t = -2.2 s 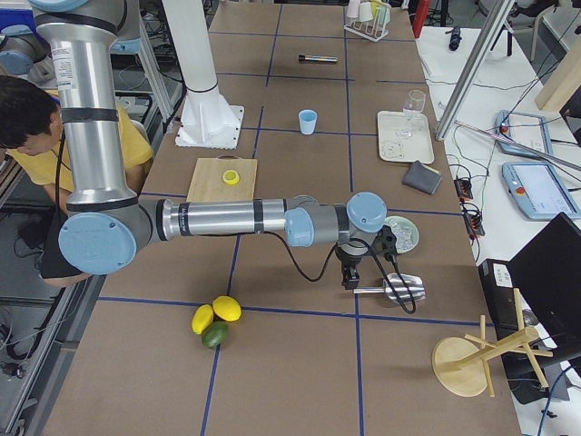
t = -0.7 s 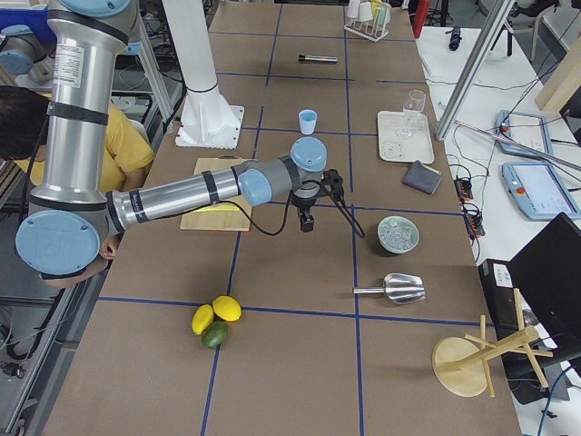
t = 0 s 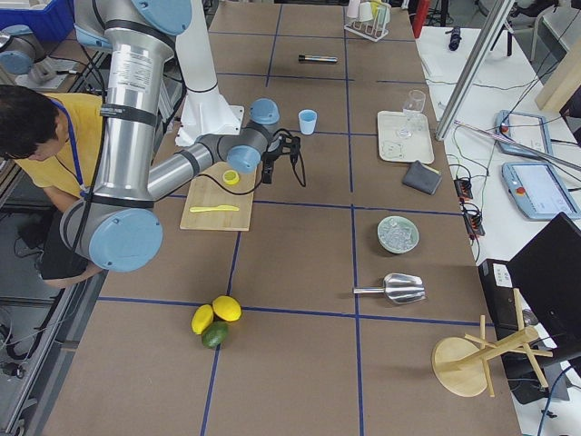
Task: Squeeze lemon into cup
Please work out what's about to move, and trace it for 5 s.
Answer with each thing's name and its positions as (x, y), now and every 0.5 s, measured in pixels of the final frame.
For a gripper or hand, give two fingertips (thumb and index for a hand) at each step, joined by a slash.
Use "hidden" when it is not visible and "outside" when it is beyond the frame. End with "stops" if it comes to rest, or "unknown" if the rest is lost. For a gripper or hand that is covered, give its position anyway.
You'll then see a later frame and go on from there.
lemon slice: (231, 176) (231, 176) (231, 176) (231, 176) (231, 176) (231, 176) (231, 176) (231, 176) (231, 176) (231, 176) (242, 165)
hand on the left: outside outside (46, 173)/(40, 177) (47, 176)/(40, 181) (48, 181)/(40, 186) (49, 185)/(41, 191) (48, 181)/(40, 187) (46, 174)/(40, 180) (45, 167)/(39, 173) stops
robot's right gripper: (272, 161)/(269, 182) (246, 155)/(241, 174) (233, 164)/(228, 182) (232, 169)/(227, 186) (231, 170)/(226, 187) (231, 170)/(226, 186) (232, 167)/(227, 184) (235, 167)/(230, 182) (236, 170)/(233, 181) (237, 173)/(235, 179) (241, 169)/(239, 175)

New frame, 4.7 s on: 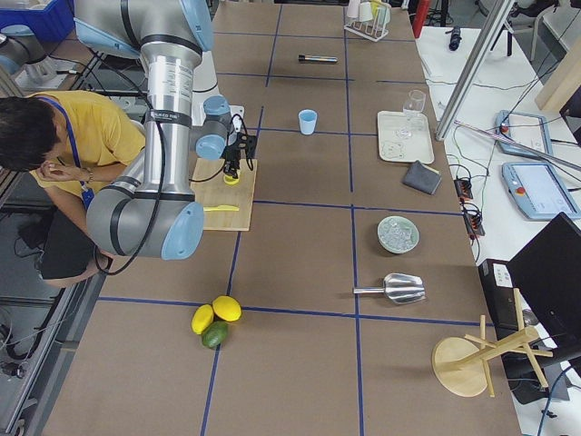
lemon slice: (231, 175) (248, 159) (264, 143) (283, 131) (301, 118) hidden hidden hidden hidden hidden hidden
hand on the left: (45, 164)/(40, 171) (45, 164)/(40, 171) (45, 165)/(40, 172) (45, 176)/(40, 183) (45, 187)/(40, 194) (76, 218)/(74, 228) (102, 242)/(104, 253) stops
hand on the right: outside outside (116, 247)/(114, 257) (117, 247)/(114, 257) (117, 248)/(114, 257) (103, 245)/(104, 254) (93, 244)/(97, 253) stops
robot's left gripper: outside/(323, 0) outside outside/(322, 0) outside/(322, 1) outside/(322, 0) outside/(323, 0) (330, 8)/(325, 11) (328, 35)/(327, 41) (330, 51)/(330, 58) (330, 54)/(329, 61) (329, 56)/(328, 61)
robot's right gripper: (237, 172)/(236, 178) (246, 165)/(244, 171) (270, 136)/(268, 143) (301, 108)/(298, 115) (314, 108)/(311, 114) (311, 111)/(307, 119) (312, 103)/(305, 118) (321, 115)/(313, 134) (325, 131)/(317, 150) stops

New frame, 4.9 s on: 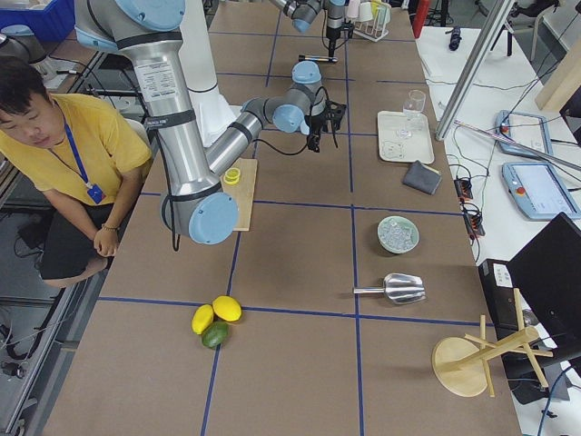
metal muddler with black tip: (318, 59) (318, 59) (318, 59) (318, 63) (319, 70) (319, 78) (317, 89) (316, 95) (315, 100) (314, 104) (312, 107)
robot's left gripper: (329, 55)/(328, 61) (329, 57)/(328, 62) (327, 60)/(326, 63) (330, 58)/(329, 60) (329, 66)/(326, 67) (329, 81)/(324, 83) (326, 82)/(320, 84) (328, 85)/(324, 88) (324, 91)/(320, 94) (323, 98)/(318, 101) (321, 101)/(317, 105)
robot's right gripper: (324, 132)/(317, 151) (324, 133)/(317, 151) (324, 132)/(316, 151) (324, 131)/(316, 150) (326, 136)/(318, 155) (334, 152)/(327, 173) (342, 161)/(335, 182) stops

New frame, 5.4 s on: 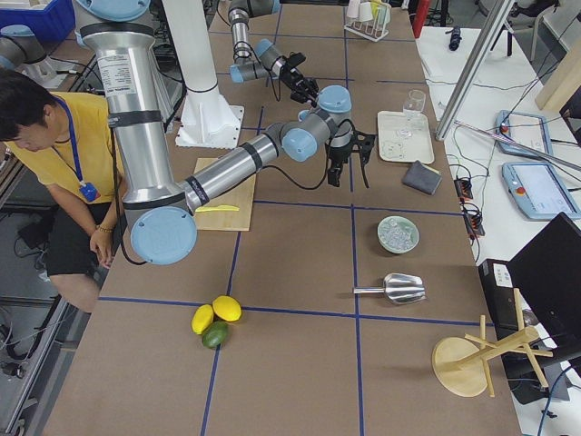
metal muddler with black tip: (311, 110) (314, 100) (316, 90) (318, 79) (320, 69) (321, 58) stops
hand on the left: (102, 245)/(103, 260) (102, 246)/(104, 260) (103, 248)/(104, 261) (103, 247)/(104, 260) (103, 246)/(104, 259) (103, 245)/(104, 257) (102, 248)/(104, 260) (101, 255)/(103, 265) (100, 262)/(101, 273) (100, 261)/(101, 272) (102, 253)/(103, 264)
hand on the right: (92, 249)/(100, 262) (94, 251)/(101, 262) (96, 252)/(102, 262) (95, 250)/(102, 261) (95, 248)/(101, 258) (94, 245)/(100, 256) (93, 250)/(99, 259) (92, 257)/(97, 266) (89, 265)/(95, 273) (89, 265)/(95, 273) (92, 256)/(97, 265)
robot's left gripper: (320, 103)/(315, 106) (319, 91)/(314, 95) (324, 78)/(319, 81) (335, 72)/(331, 75) (343, 69)/(340, 71) (335, 57)/(333, 58) (329, 54)/(328, 57) (328, 55)/(327, 58) (327, 56)/(327, 59) (327, 56)/(327, 60) (329, 51)/(328, 59)

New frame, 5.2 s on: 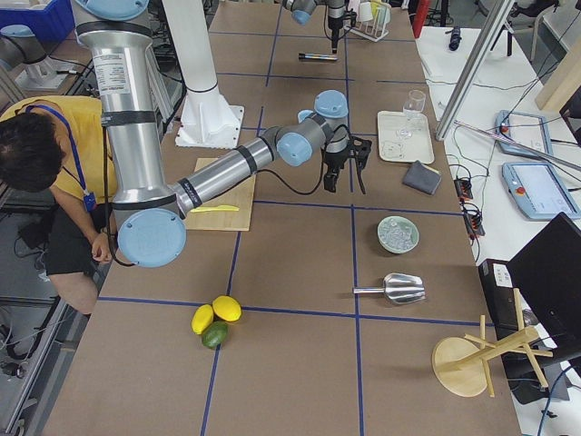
robot's left gripper: (334, 42)/(333, 52) (339, 18)/(336, 25) outside/(336, 6) outside/(331, 0) outside/(326, 1) outside/(326, 1) outside/(325, 1) outside/(323, 2) outside stops
robot's right gripper: (340, 170)/(333, 192) (348, 208)/(344, 232) (350, 249)/(350, 277) (350, 252)/(351, 282) stops

